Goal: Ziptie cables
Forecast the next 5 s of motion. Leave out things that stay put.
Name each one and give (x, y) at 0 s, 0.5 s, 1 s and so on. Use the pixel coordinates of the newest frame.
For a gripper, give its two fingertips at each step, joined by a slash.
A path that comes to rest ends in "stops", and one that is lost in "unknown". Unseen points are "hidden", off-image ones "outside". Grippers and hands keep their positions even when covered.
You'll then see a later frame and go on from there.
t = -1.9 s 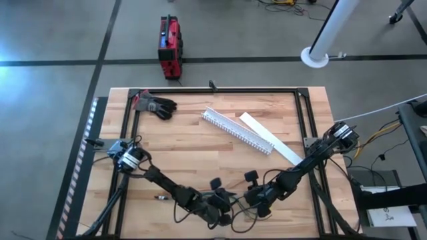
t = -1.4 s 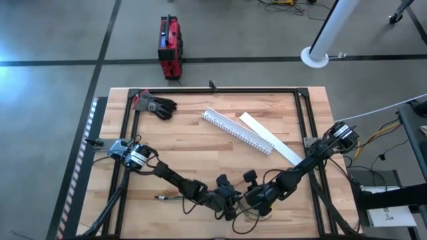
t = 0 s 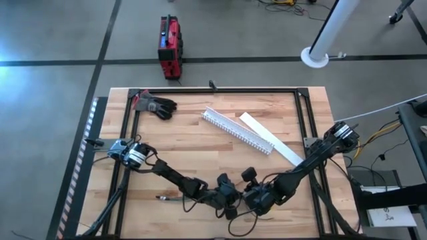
black zip tie: (242, 200) (242, 195) (240, 197) (237, 189) (236, 188) (237, 189) (242, 186) (249, 182) (255, 179) (260, 187) (265, 191)
left gripper: (242, 195)/(240, 198) (242, 195)/(239, 198) (240, 195)/(237, 199) (237, 194)/(234, 198) (237, 194)/(234, 197) (237, 193)/(234, 197) (235, 193)/(232, 197) (232, 193)/(229, 197) (229, 193)/(226, 197) (225, 193)/(222, 199) (229, 185)/(227, 195)

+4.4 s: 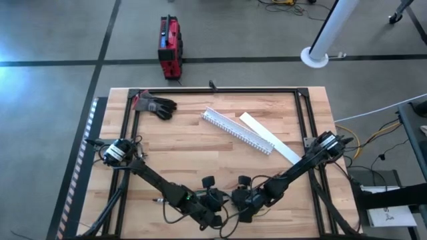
white slotted cable duct: (238, 131) (238, 131) (238, 131) (238, 132) (239, 133) (242, 137) (245, 140) (246, 139) (246, 135) (242, 140) (240, 151)
multicolored cable bundle: (213, 199) (220, 199) (232, 211) (239, 201) (244, 192) (245, 192) (246, 191) (246, 191) (246, 191) (246, 191) (246, 186)
black zip tie: (260, 187) (262, 189) (281, 197) (285, 183) (288, 172) (290, 171) (291, 169) (291, 169) (291, 169) (291, 169) (289, 165)
left gripper: (225, 193)/(222, 198) (226, 191)/(223, 201) (240, 160)/(239, 170) (241, 139)/(238, 151) (242, 124)/(238, 136) (244, 130)/(240, 140) (245, 135)/(241, 143) (247, 137)/(244, 144) (249, 136)/(247, 143) (244, 137)/(244, 144) (235, 145)/(238, 152)
right gripper: (232, 195)/(234, 199) (240, 197)/(242, 201) (254, 211)/(256, 215) (257, 197)/(258, 201) (259, 186)/(261, 190) (260, 185)/(262, 189) (260, 184)/(262, 188) (260, 184)/(262, 188) (260, 184)/(262, 188) (260, 184)/(262, 188) (258, 179)/(260, 183)

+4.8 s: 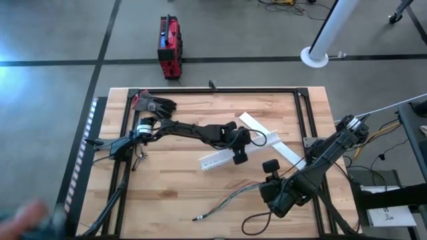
white slotted cable duct: (240, 150) (240, 152) (241, 154) (242, 157) (240, 159) (239, 159) stops
multicolored cable bundle: (246, 191) (246, 178) (245, 166) (244, 154) (237, 143) (222, 140) (223, 142) (232, 149) (232, 157) (228, 160) (228, 161)
black zip tie: (291, 169) (286, 158) (282, 147) (278, 136) (269, 122) (255, 115) (263, 118) (278, 125) (285, 127) (280, 132) (278, 131)
left gripper: (239, 142)/(242, 148) (229, 149)/(232, 157) (220, 156)/(221, 167) (210, 163)/(211, 176) (189, 157)/(193, 169) (178, 156)/(180, 164) (175, 157)/(178, 166) (182, 158)/(186, 166) (191, 160)/(193, 165) stops
right gripper: (260, 184)/(262, 188) (256, 171)/(258, 175) (251, 158)/(253, 162) (247, 145)/(248, 149) (231, 135)/(231, 138) (217, 130)/(218, 133) (224, 132)/(224, 136) (234, 141)/(235, 145) (235, 154)/(236, 158) (235, 160)/(236, 164) (236, 161)/(237, 165)

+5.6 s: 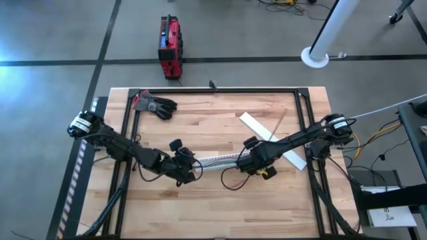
white slotted cable duct: (236, 161) (236, 161) (236, 161) (236, 161) (236, 161) (237, 164) (237, 170) (236, 172) (235, 165) stops
multicolored cable bundle: (228, 162) (228, 163) (228, 162) (228, 162) (228, 162) (229, 164) (229, 170) (228, 171) (226, 165) stops
black zip tie: (274, 131) (269, 131) (268, 132) (267, 134) (266, 136) (260, 150) (257, 165) (255, 169) (258, 162) (260, 158) (262, 151)
left gripper: (192, 161)/(193, 165) (193, 160)/(194, 165) (194, 159)/(195, 165) (195, 158)/(197, 166) (199, 156)/(200, 166) (202, 157)/(203, 166) (204, 159)/(204, 168) stops
right gripper: (236, 161)/(238, 165) (238, 160)/(240, 164) (241, 156)/(244, 162) (242, 151)/(245, 159) (242, 151)/(244, 159) (241, 152)/(243, 160) (240, 154)/(242, 161) (239, 154)/(241, 161) (240, 156)/(242, 163) (239, 157)/(241, 163) (235, 157)/(237, 163)

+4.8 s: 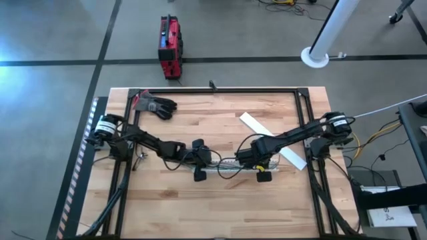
white slotted cable duct: (238, 165) (238, 164) (238, 161) (237, 161) (233, 168) (227, 174) (226, 177) (225, 174) (224, 169) stops
multicolored cable bundle: (226, 165) (226, 165) (226, 163) (225, 164) (220, 169) (215, 174) (214, 175) (214, 176) (215, 177) (215, 177) (216, 174)
black zip tie: (262, 153) (263, 148) (259, 146) (253, 149) (246, 157) (244, 156) (248, 154) (241, 150) (225, 142) (227, 140) (241, 143)
left gripper: (206, 159)/(206, 166) (206, 159)/(206, 166) (206, 159)/(206, 166) (205, 160)/(205, 167) (202, 163)/(201, 170) (198, 166)/(197, 173) (198, 167)/(196, 174) (201, 170)/(199, 177) (206, 173)/(203, 181) (208, 173)/(206, 181) (209, 171)/(207, 179)
right gripper: (236, 157)/(238, 163) (233, 157)/(235, 163) (232, 155)/(234, 161) (238, 152)/(240, 158) (258, 144)/(258, 153) (264, 150)/(263, 160) (263, 168)/(264, 178) (257, 168)/(258, 178) (245, 156)/(246, 165) (242, 152)/(242, 161) (244, 155)/(245, 163)

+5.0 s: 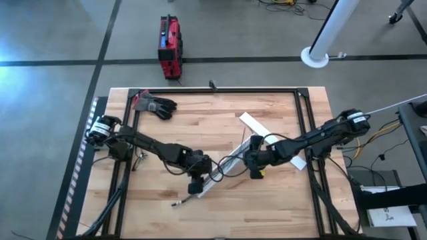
white slotted cable duct: (225, 166) (227, 168) (226, 168) (219, 170) (216, 171) (216, 171) (215, 170) (211, 173) (211, 177) stops
black zip tie: (241, 143) (235, 139) (228, 137) (194, 148) (185, 150) (185, 149) (185, 149) (186, 157) (187, 168) (189, 173) (194, 180)
left gripper: (209, 171)/(207, 179) (205, 168)/(203, 176) (207, 174)/(205, 182) (213, 172)/(211, 180) (205, 162)/(205, 172) (198, 149)/(200, 159) (189, 138)/(193, 148) (175, 137)/(178, 147) (170, 138)/(173, 148) (172, 140)/(175, 150) (194, 145)/(196, 155)
right gripper: (244, 155)/(245, 163) (251, 159)/(252, 167) (245, 157)/(246, 165) (221, 151)/(222, 160) (221, 161)/(223, 169) (221, 171)/(224, 178) (218, 176)/(222, 181) (214, 166)/(218, 171) (223, 160)/(227, 166) (238, 152)/(241, 160) (245, 153)/(248, 162)

